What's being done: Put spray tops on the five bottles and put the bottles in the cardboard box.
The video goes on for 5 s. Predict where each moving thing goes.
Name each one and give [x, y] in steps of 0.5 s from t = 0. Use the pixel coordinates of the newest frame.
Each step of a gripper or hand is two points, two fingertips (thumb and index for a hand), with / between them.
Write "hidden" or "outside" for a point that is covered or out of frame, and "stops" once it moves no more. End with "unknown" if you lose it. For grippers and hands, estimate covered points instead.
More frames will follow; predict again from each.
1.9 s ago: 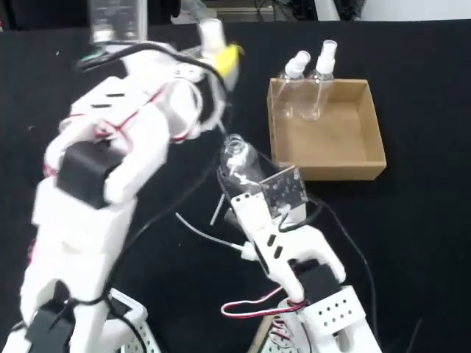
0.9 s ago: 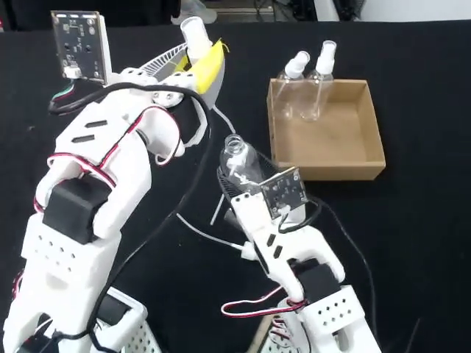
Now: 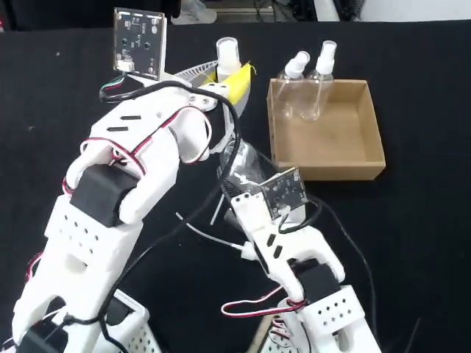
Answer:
white spray top: [230, 72] [230, 112] [229, 130] [229, 133] [233, 137] [318, 129] [441, 115] [462, 119] hidden hidden hidden
clear plastic bottle: [243, 168] [244, 168] [245, 169] [245, 169] [250, 171] [322, 167] [426, 156] [445, 155] [456, 164] [462, 180] [464, 185]
left gripper: [223, 60]/[249, 63] [224, 103]/[251, 107] [221, 118]/[251, 125] [214, 116]/[251, 126] [190, 109]/[234, 118] [162, 120]/[205, 125] [156, 147]/[193, 149] [157, 151]/[193, 152] stops
right gripper: [219, 166]/[254, 151] [220, 166]/[254, 151] [220, 166]/[255, 151] [221, 167]/[255, 151] [225, 169]/[260, 154] [297, 159]/[337, 153] [403, 140]/[445, 148] [428, 135]/[463, 151] [444, 143]/[470, 165] [453, 162]/[470, 186] [455, 168]/[470, 192]

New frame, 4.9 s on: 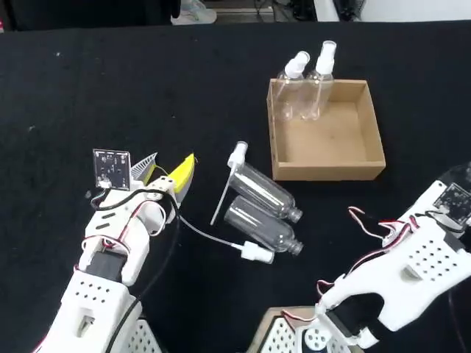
clear plastic bottle: [464, 184] [464, 188] [464, 191] [463, 194] [464, 195] [468, 188] hidden hidden hidden [468, 185] [468, 185]
right gripper: [455, 167]/[470, 191] [455, 171]/[470, 195] [454, 174]/[470, 198] [452, 176]/[470, 201] [452, 177]/[470, 202] [460, 171]/[470, 195] [467, 169]/[470, 195] [466, 166]/[470, 194] [464, 168]/[470, 194] stops

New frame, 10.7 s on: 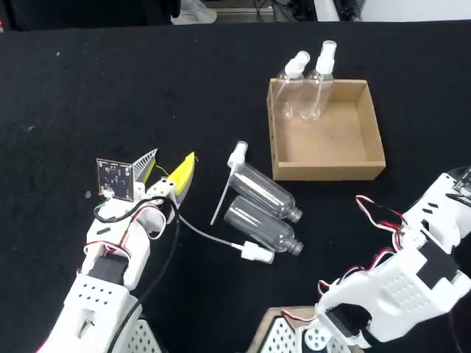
white spray top: hidden hidden hidden [397, 76] [386, 72] [375, 68] [376, 63] [376, 63] [376, 63] [374, 63] [368, 67]
clear plastic bottle: [467, 185] [467, 184] [427, 150] [378, 107] [369, 101] [360, 96] [362, 90] [362, 90] [362, 90] [361, 91] [356, 94]
right gripper: [460, 168]/[470, 193] [458, 165]/[470, 192] [418, 128]/[438, 149] [367, 82]/[398, 97] [358, 78]/[389, 92] [349, 74]/[380, 87] [350, 68]/[382, 82] [350, 68]/[382, 82] [350, 67]/[382, 82] [349, 68]/[380, 82] [344, 72]/[376, 85]
human hand: outside outside outside outside outside [403, 348]/[400, 315] [399, 348]/[404, 304] [406, 337]/[405, 304] [402, 336]/[407, 298] [397, 337]/[399, 301] [390, 339]/[390, 306]

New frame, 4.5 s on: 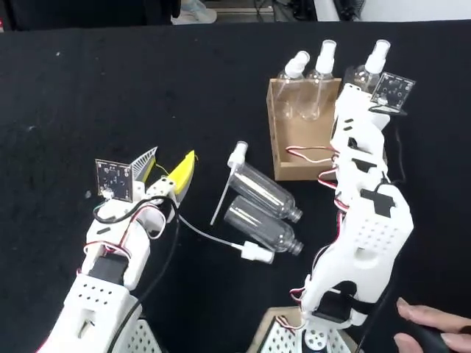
white spray top: [374, 63] [368, 67] [367, 68] [365, 66] [364, 68] [363, 71] [363, 74] stops
clear plastic bottle: [361, 91] [356, 94] [355, 95] [353, 94] [352, 96] [352, 97] [353, 100] stops
right gripper: [349, 68]/[380, 82] [344, 72]/[376, 85] [343, 73]/[375, 85] [340, 72]/[372, 85] [338, 76]/[371, 88] [337, 81]/[370, 92] [338, 85]/[372, 95] [341, 89]/[375, 101] [342, 97]/[376, 104] [342, 105]/[376, 107] [341, 113]/[374, 110]
human hand: [397, 337]/[399, 301] [390, 339]/[390, 306] [389, 341]/[384, 309] [384, 344]/[376, 314] [383, 348]/[372, 323] [384, 352]/[369, 333] [389, 352]/[377, 346] outside outside outside outside

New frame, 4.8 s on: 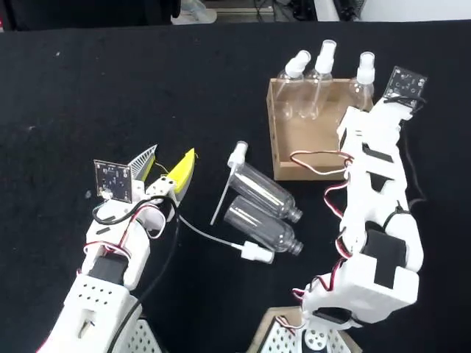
left gripper: [158, 144]/[194, 149] [158, 144]/[194, 149] [158, 144]/[194, 149] [158, 144]/[194, 149] [158, 144]/[194, 149] [158, 144]/[194, 149] [158, 144]/[194, 149] [154, 145]/[191, 148] [138, 146]/[176, 148] [106, 155]/[145, 155] [72, 169]/[111, 165]
right gripper: [341, 110]/[375, 109] [340, 118]/[373, 112] [341, 118]/[372, 113] [341, 113]/[372, 109] [341, 109]/[372, 106] [341, 105]/[372, 104] [340, 109]/[374, 108] [338, 120]/[374, 118] [296, 155]/[328, 146] [235, 177]/[260, 162] [218, 188]/[253, 170]

